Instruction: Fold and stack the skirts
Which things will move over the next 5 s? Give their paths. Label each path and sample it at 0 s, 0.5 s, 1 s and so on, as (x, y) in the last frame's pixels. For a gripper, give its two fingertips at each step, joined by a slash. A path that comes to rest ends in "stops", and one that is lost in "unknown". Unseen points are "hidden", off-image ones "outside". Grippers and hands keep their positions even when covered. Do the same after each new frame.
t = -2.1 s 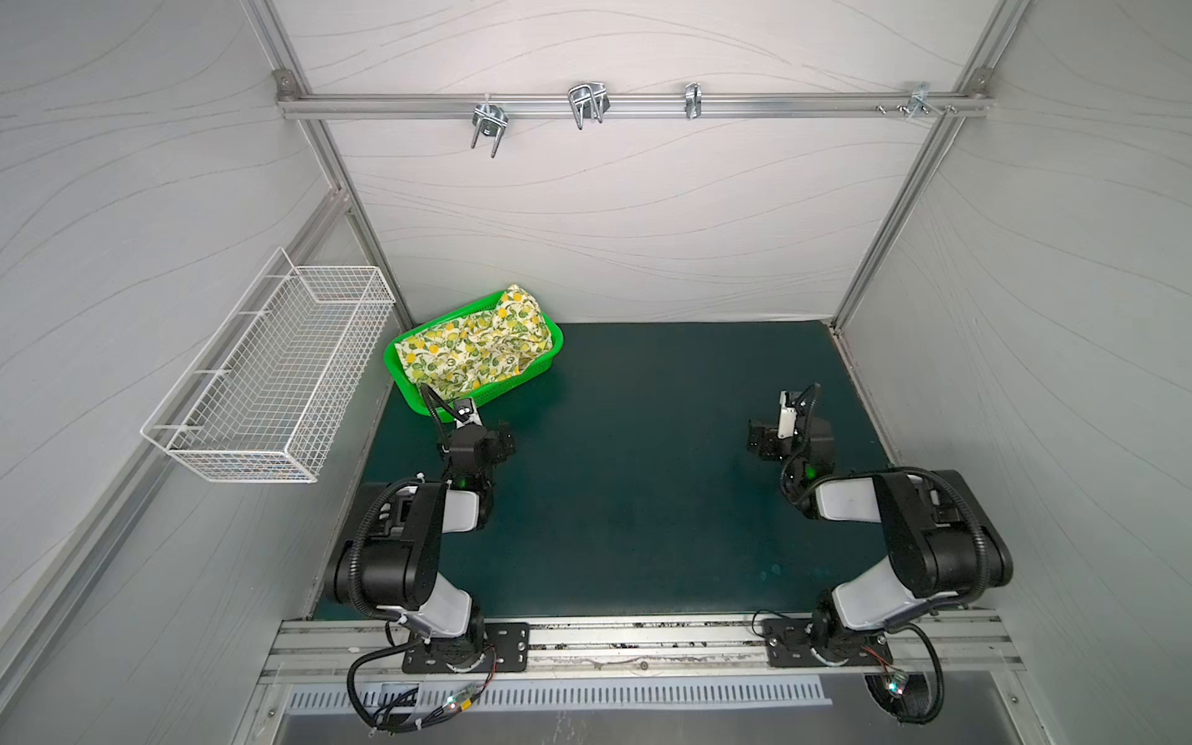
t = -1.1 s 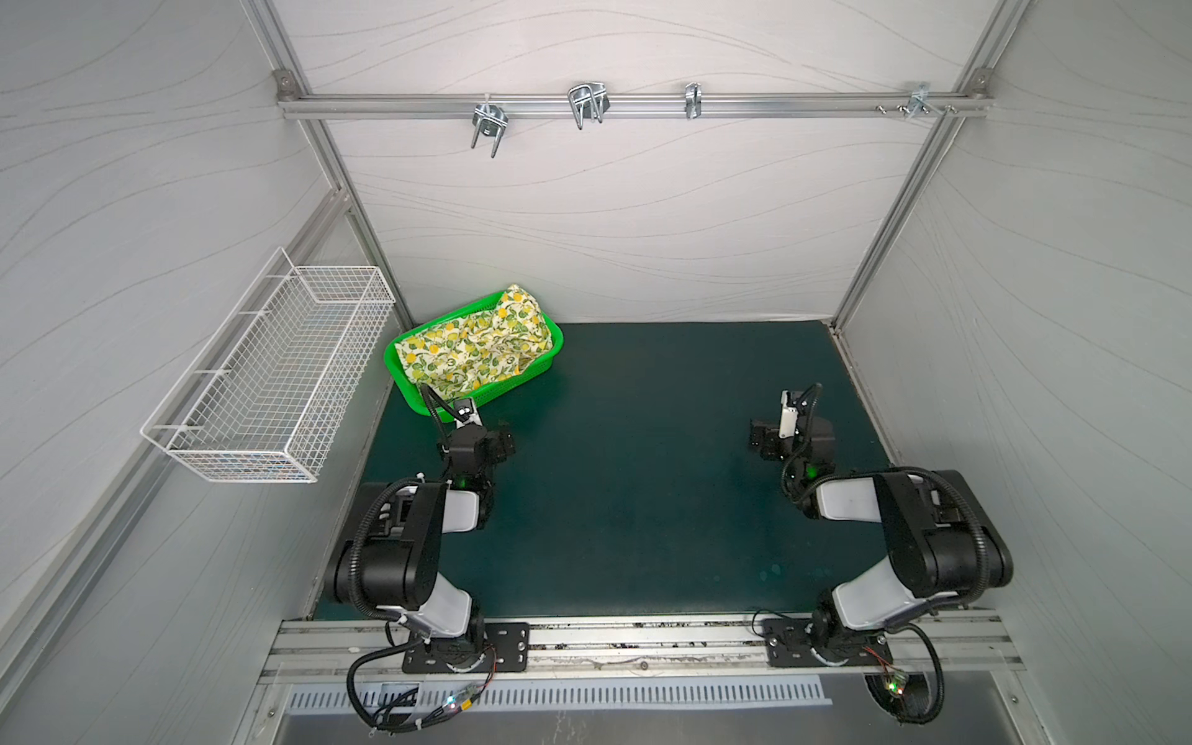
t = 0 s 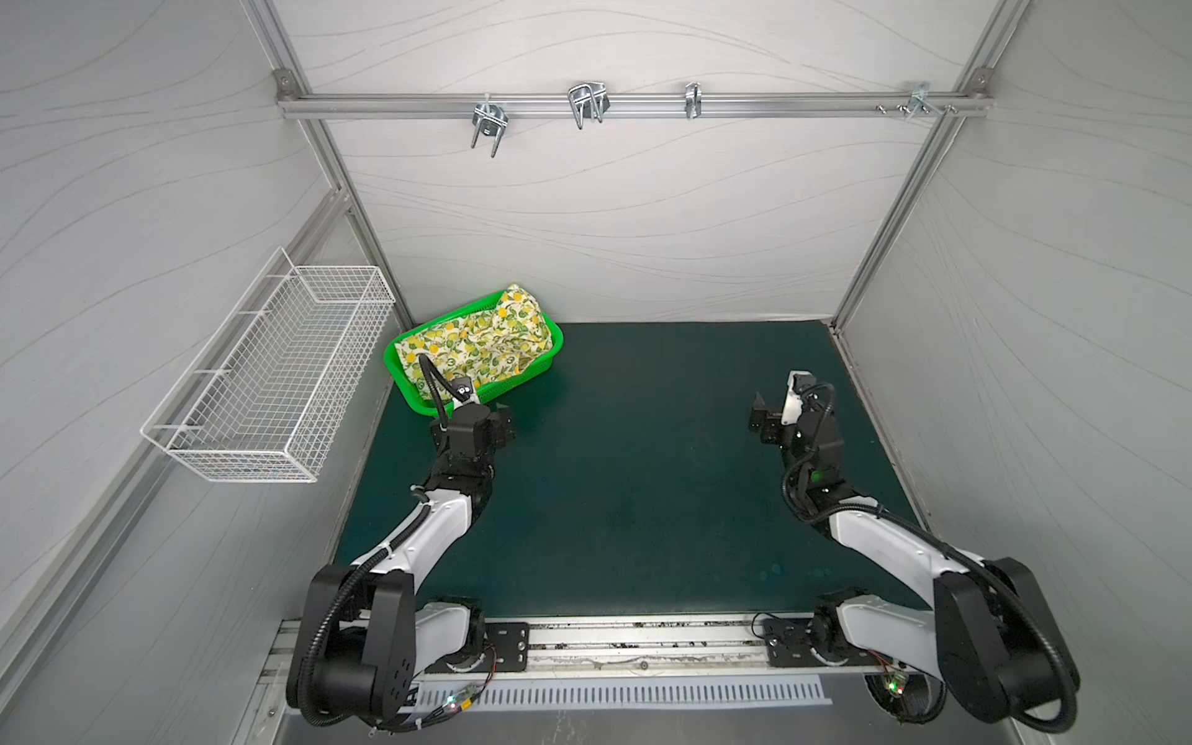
lemon print skirt: (479, 346) (479, 346) (479, 346) (479, 346) (486, 343) (532, 361) (611, 431) (667, 487) (668, 490) stops
robot's left gripper: (449, 417)/(497, 407) (477, 375)/(523, 366) (491, 371)/(532, 363) (504, 373)/(508, 373) (511, 362)/(512, 362) (577, 345)/(579, 345) (651, 406)/(653, 406) (707, 500)/(710, 501) (618, 471)/(667, 480) (549, 521)/(593, 510) (542, 554)/(575, 540)
robot's right gripper: (759, 396)/(808, 398) (732, 385)/(780, 383) (722, 391)/(769, 387) (721, 395)/(766, 392) (710, 398)/(753, 393) (716, 386)/(762, 381) (751, 374)/(803, 374) (791, 371)/(844, 384) (759, 394)/(806, 402) (700, 450)/(745, 443) (693, 458)/(737, 449)

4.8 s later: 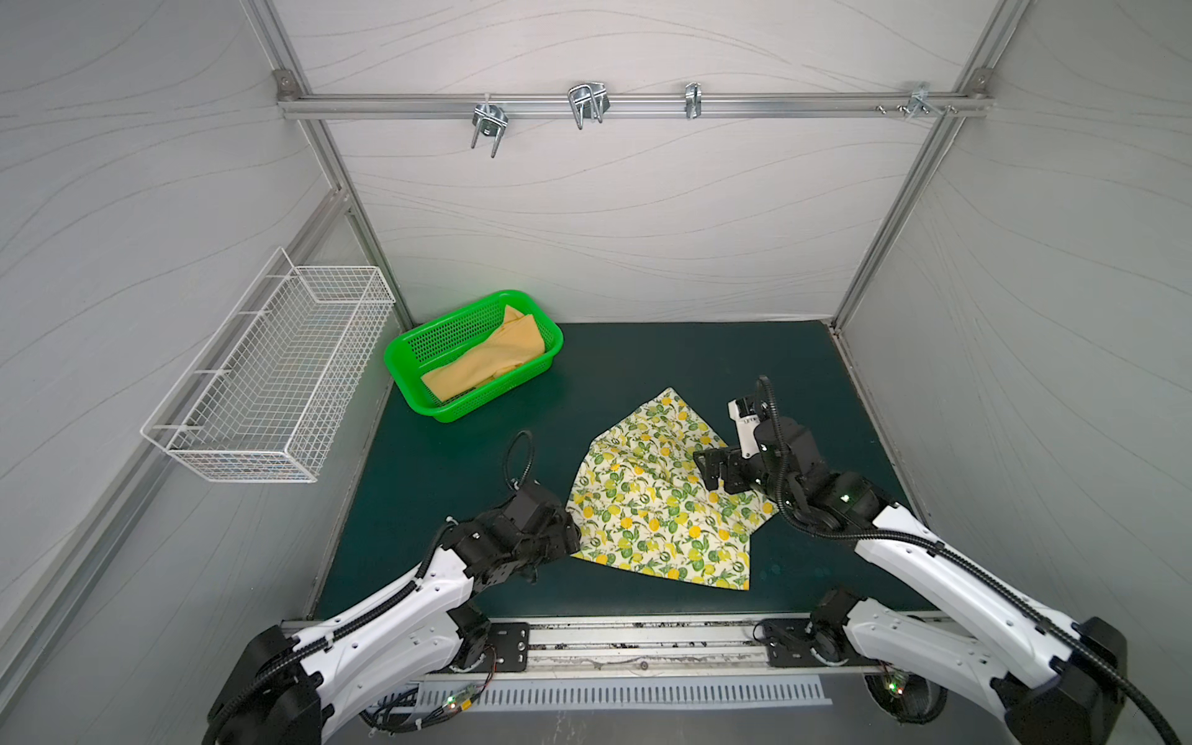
lemon print skirt: (669, 497) (669, 497) (666, 500) (649, 494) (637, 489) (637, 484) (637, 484) (637, 484) (637, 484) (579, 481) (522, 477)
robot's left gripper: (541, 547)/(579, 532) (552, 553)/(577, 543) (576, 540)/(577, 539) (560, 476)/(561, 475) (555, 446)/(556, 445) (553, 433)/(553, 432) (552, 433)/(553, 433) (551, 432)/(552, 432) (550, 432)/(550, 431) (536, 423)/(537, 422) (472, 372)/(473, 371)
robot's right gripper: (695, 456)/(739, 447) (693, 457)/(736, 449) (690, 461)/(734, 452) (652, 509)/(689, 482) (611, 563)/(638, 523) (575, 587)/(600, 549) (566, 598)/(588, 569) (572, 599)/(590, 578) (577, 587)/(581, 583) (564, 581)/(566, 580) (505, 550)/(506, 548)

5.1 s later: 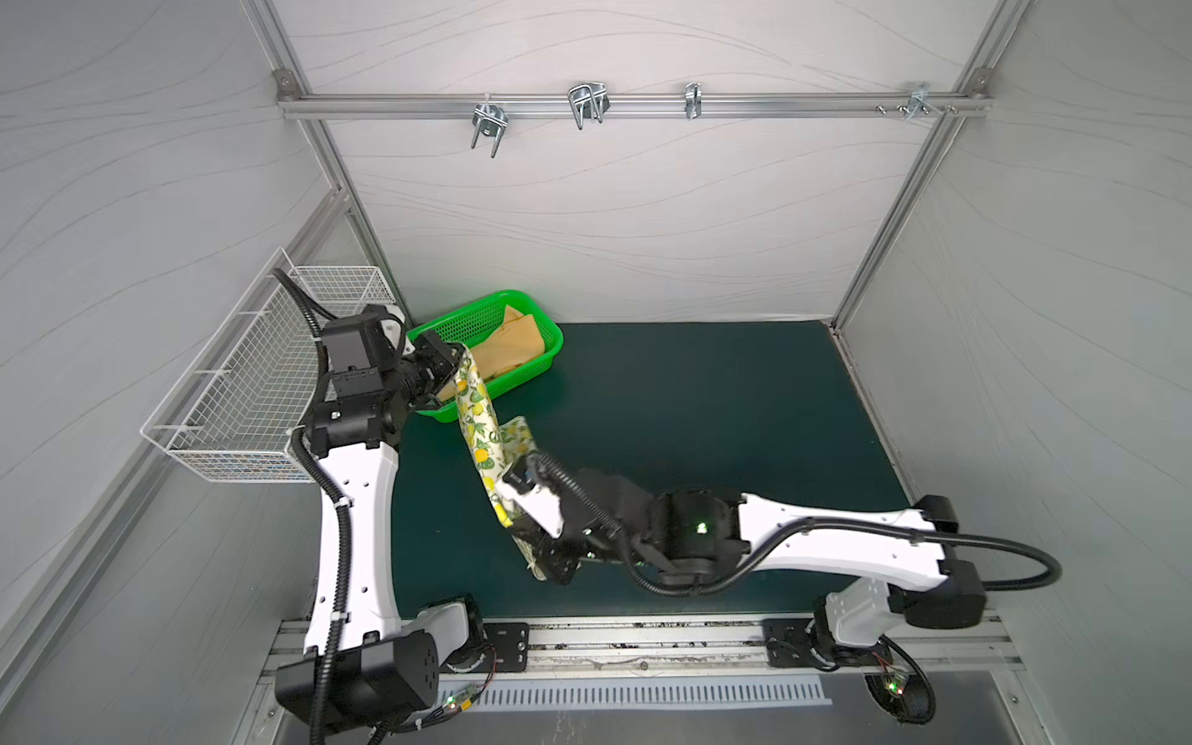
lemon print skirt: (510, 477) (549, 448) (616, 453) (629, 453) (641, 445) stops
robot's left gripper: (462, 350)/(463, 349) (560, 329)/(561, 329) (609, 347)/(610, 347) (634, 357)/(647, 347) (612, 350)/(641, 326) (546, 433)/(577, 405) (511, 485)/(538, 452) (517, 479)/(531, 461) (522, 471)/(527, 464) (524, 473)/(524, 472) (520, 440)/(521, 439)
robot's right gripper: (511, 529)/(512, 527) (640, 422)/(641, 422) (710, 425)/(711, 425) (731, 418)/(732, 419) (750, 388)/(770, 404) (689, 405)/(727, 416) (657, 485)/(698, 479) (632, 521)/(672, 501) (623, 529)/(663, 505) (617, 552)/(654, 521) (617, 561)/(646, 532)

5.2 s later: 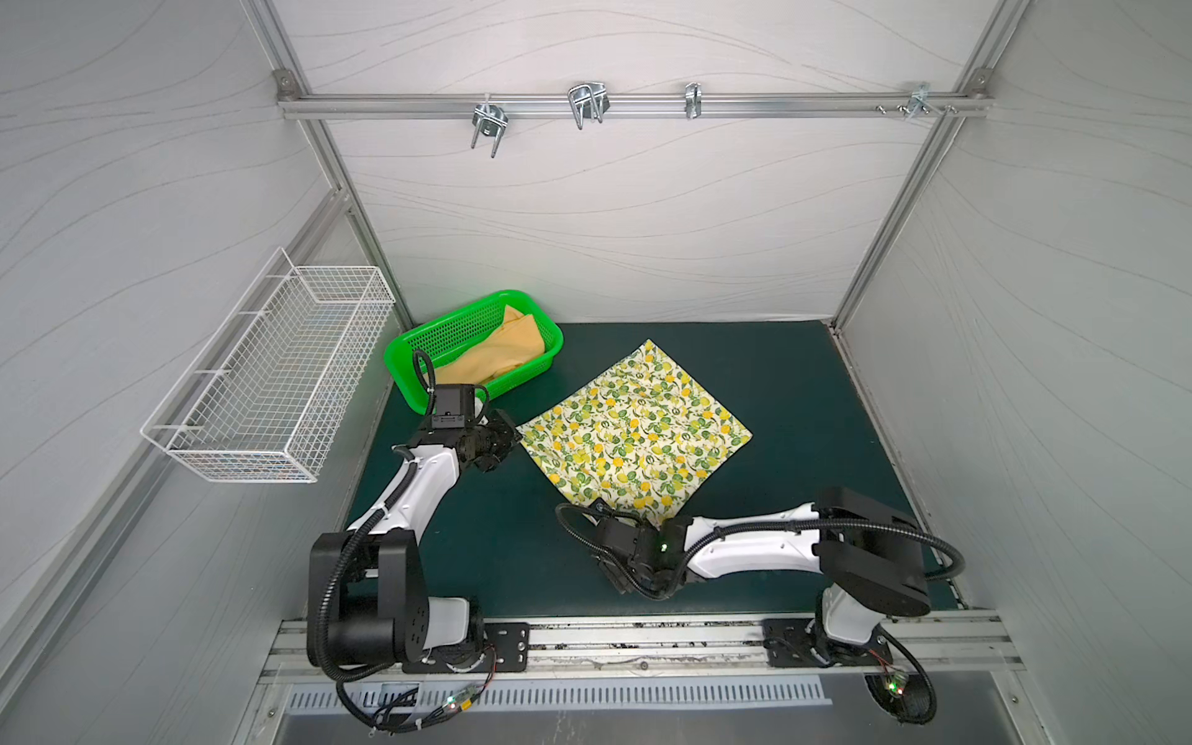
lemon print skirt: (635, 438) (630, 436) (628, 434) (627, 434) (624, 438) (608, 454) (593, 479) (592, 491) (598, 490) stops
robot's left gripper: (520, 438)/(521, 437) (519, 424)/(519, 423) (516, 420)/(517, 419) (513, 416)/(514, 415) (512, 418)/(513, 417) (494, 412)/(495, 412) (491, 422)/(492, 421) (527, 411)/(528, 410) (560, 402)/(561, 401) (575, 400)/(576, 399) (578, 399)/(581, 397)
robot's right gripper: (609, 566)/(636, 539) (607, 565)/(629, 544) (604, 554)/(621, 541) (609, 545)/(620, 537) (615, 546)/(617, 545) (600, 559)/(602, 557) (613, 562)/(614, 560) (650, 530)/(651, 529) (666, 520)/(669, 520) stops

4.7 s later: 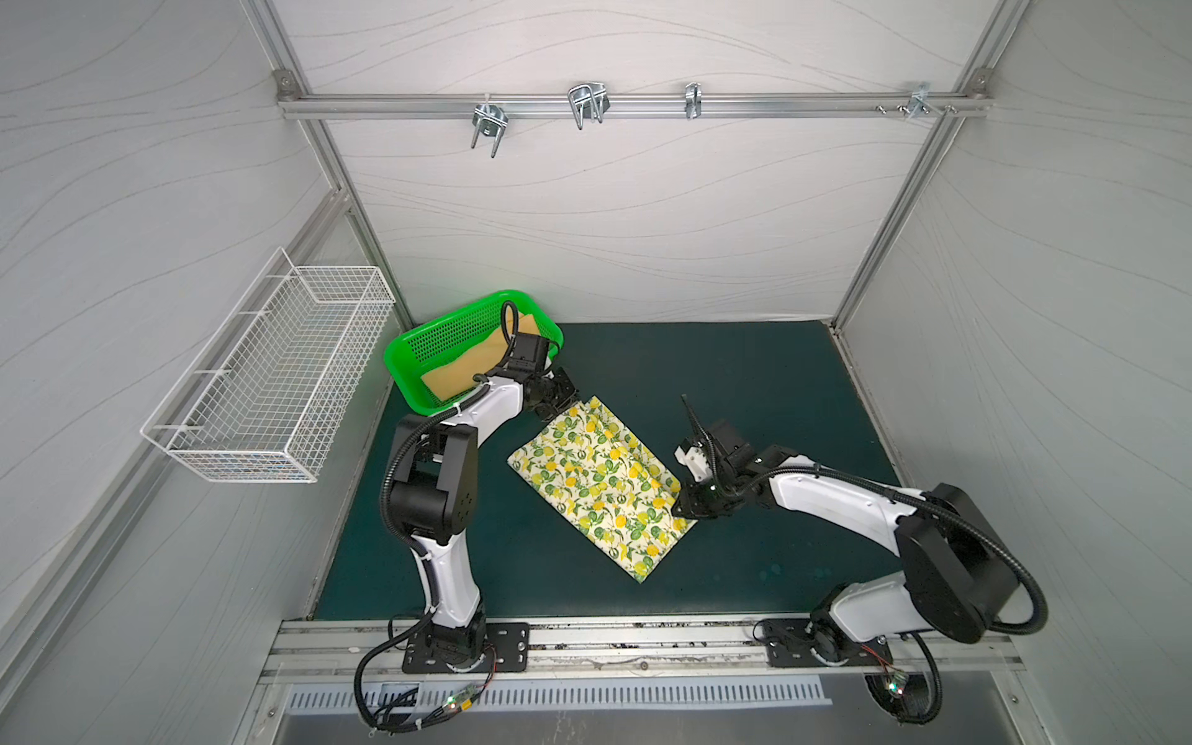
robot's left gripper: (577, 398)/(577, 398) (576, 401)/(581, 397) (579, 395)/(585, 390) (586, 405)/(597, 398) (586, 405)/(593, 401) (591, 409)/(593, 408) (592, 402)/(594, 402) (603, 396)/(604, 395) stops
robot's right gripper: (673, 514)/(676, 514) (674, 512)/(677, 512) (679, 506)/(682, 506) (680, 501)/(683, 502) (680, 500)/(683, 500) (680, 499)/(683, 499) (681, 497)/(684, 497) (684, 502)/(687, 502) (686, 501)/(690, 501) (689, 494)/(708, 494) (690, 488)/(733, 489)

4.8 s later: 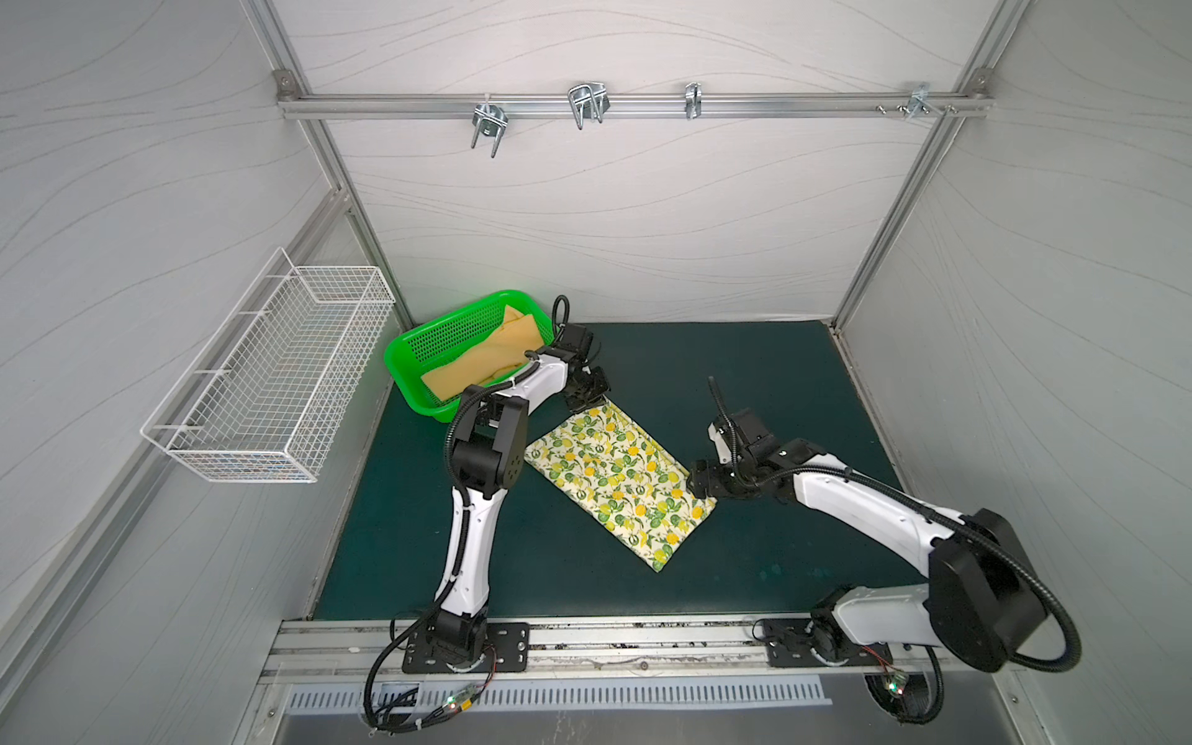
robot's left gripper: (606, 403)/(607, 402) (597, 409)/(624, 392) (565, 418)/(596, 393) (546, 452)/(576, 424) (547, 461)/(572, 432) (551, 478)/(576, 447) (555, 437)/(585, 411) (545, 456)/(575, 430) (546, 458)/(574, 433) (556, 479)/(588, 454) (562, 467)/(595, 443)
robot's right gripper: (688, 485)/(725, 486) (686, 507)/(729, 506) (687, 514)/(730, 514) (694, 498)/(738, 499) (691, 475)/(734, 475) (679, 445)/(720, 448) (680, 482)/(722, 488) (679, 509)/(722, 517) (676, 483)/(717, 494) (668, 435)/(707, 443) (677, 442)/(716, 450)

